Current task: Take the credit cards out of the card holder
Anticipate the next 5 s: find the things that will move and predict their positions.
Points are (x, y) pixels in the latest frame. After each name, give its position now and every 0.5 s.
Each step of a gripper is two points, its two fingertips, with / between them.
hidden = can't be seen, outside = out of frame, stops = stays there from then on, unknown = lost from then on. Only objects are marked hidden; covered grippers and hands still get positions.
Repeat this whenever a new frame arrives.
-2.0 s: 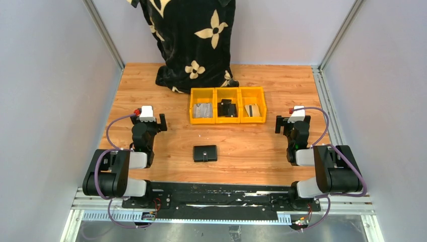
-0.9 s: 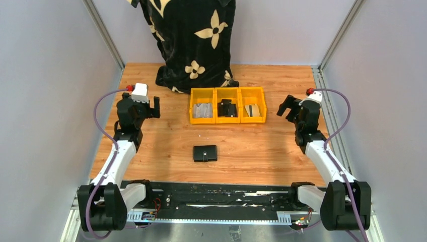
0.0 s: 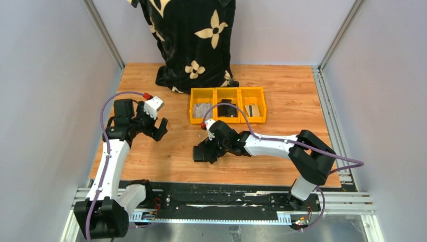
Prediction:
black card holder: (205, 153) (205, 153) (206, 150) (205, 150) (206, 152) (222, 154) (225, 152) (224, 149) (227, 144) (234, 145) (234, 145)
robot's right gripper: (206, 158)/(219, 146) (203, 163)/(217, 152) (217, 153)/(230, 145) (199, 150)/(215, 144) (200, 154)/(211, 148) (219, 155)/(234, 147) (218, 154)/(237, 153) (216, 148)/(233, 154) (218, 141)/(234, 147) (229, 143)/(244, 149) (230, 138)/(246, 146)

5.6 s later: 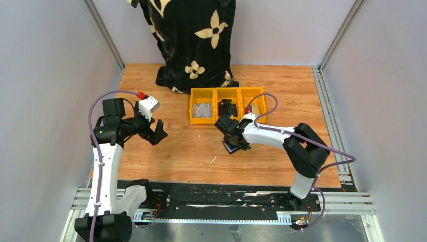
black card holder: (233, 144) (225, 143) (212, 134) (208, 146) (209, 159) (209, 160) (209, 160) (208, 162) (205, 157) (192, 122) (177, 125)
robot's left gripper: (154, 121)/(167, 133) (159, 122)/(172, 134) (164, 120)/(175, 130) (169, 124)/(177, 139) (169, 122)/(177, 142) (167, 121)/(175, 141) (166, 122)/(175, 142) (165, 122)/(174, 142) (163, 120)/(173, 140) (159, 114)/(172, 135) (160, 116)/(174, 136)
robot's right gripper: (232, 138)/(243, 144) (227, 132)/(230, 133) (210, 116)/(212, 116) (202, 122)/(203, 122) (197, 130)/(203, 124) (211, 159)/(218, 153) (214, 158)/(221, 153) (213, 160)/(214, 159) (208, 153)/(208, 153) (189, 113)/(189, 113) (174, 117)/(174, 117)

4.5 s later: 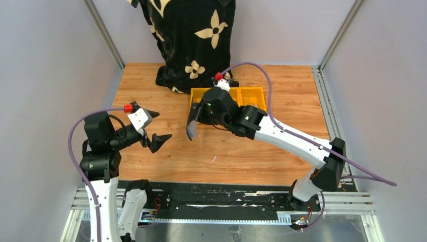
black card holder: (193, 122) (177, 125) (173, 127) (173, 126) (178, 118) (181, 121) (183, 132) (183, 141) (180, 138) (180, 132) (181, 129)
silver credit card: hidden hidden hidden hidden (182, 123) (182, 130) (183, 143) (183, 151) (180, 146) (177, 139) (177, 136)
robot's left gripper: (159, 114)/(172, 134) (160, 117)/(174, 137) (167, 117)/(176, 130) (169, 124)/(169, 124) (176, 118)/(176, 118) (177, 118)/(177, 118) (178, 130)/(178, 130) (179, 139)/(179, 139) (181, 131)/(179, 153) (180, 129)/(182, 146) (181, 131)/(181, 133)
robot's right gripper: (191, 113)/(191, 113) (175, 117)/(175, 117) (167, 121)/(167, 121) (167, 117)/(168, 118) (187, 115)/(199, 113) (193, 138)/(201, 129) (191, 140)/(194, 126) (186, 136)/(186, 130) (186, 139)/(186, 139) (188, 131)/(188, 131) (191, 125)/(191, 125)

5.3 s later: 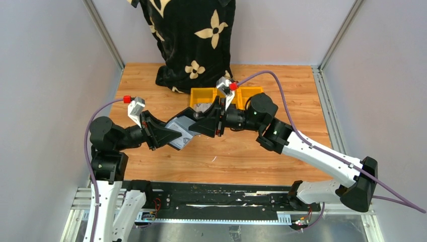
black card holder: (182, 129) (183, 131) (184, 130) (187, 126) (186, 122) (182, 118) (182, 120) (185, 125) (185, 127) (189, 130) (191, 130)
silver credit card: (178, 135) (177, 135) (177, 134) (178, 129) (179, 125) (176, 120) (177, 122) (179, 125) (178, 127) (183, 131) (186, 132)
robot's left gripper: (181, 130)/(181, 132) (180, 134)/(181, 136) (179, 132)/(183, 146) (180, 130)/(182, 142) (181, 123)/(181, 126) (174, 114)/(176, 115) (179, 122)/(180, 123) (181, 125)/(182, 126) (183, 130)/(183, 135) (183, 135)/(182, 138) (182, 135)/(182, 137)
robot's right gripper: (189, 127)/(190, 123) (189, 131)/(190, 125) (192, 128)/(192, 128) (194, 125)/(194, 125) (196, 124)/(196, 124) (203, 107)/(210, 99) (186, 126)/(191, 121) (187, 131)/(188, 129) (187, 131)/(187, 131) (192, 135)/(192, 135) (195, 136)/(195, 136)

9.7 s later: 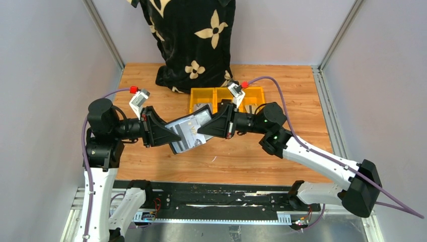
black card holder: (190, 129) (189, 124) (184, 125) (182, 128) (183, 131) (184, 135) (186, 136) (188, 137) (189, 137) (189, 139) (188, 143)
silver credit card: (192, 132) (217, 104) (209, 95) (206, 106) (204, 110) stops
robot's left gripper: (181, 135)/(181, 136) (181, 130)/(181, 132) (176, 129)/(177, 131) (175, 132)/(176, 133) (174, 134)/(175, 136) (176, 137)/(177, 139) (177, 138)/(178, 141) (177, 138)/(179, 146) stops
robot's right gripper: (198, 129)/(198, 129) (225, 105)/(225, 105) (213, 91)/(213, 91) (200, 101)/(201, 101) (199, 91)/(208, 92) (192, 114)/(195, 103) (192, 134)/(193, 130) (193, 132)/(193, 132) (193, 131)/(193, 131) (194, 133)/(194, 133) (194, 140)/(194, 140)

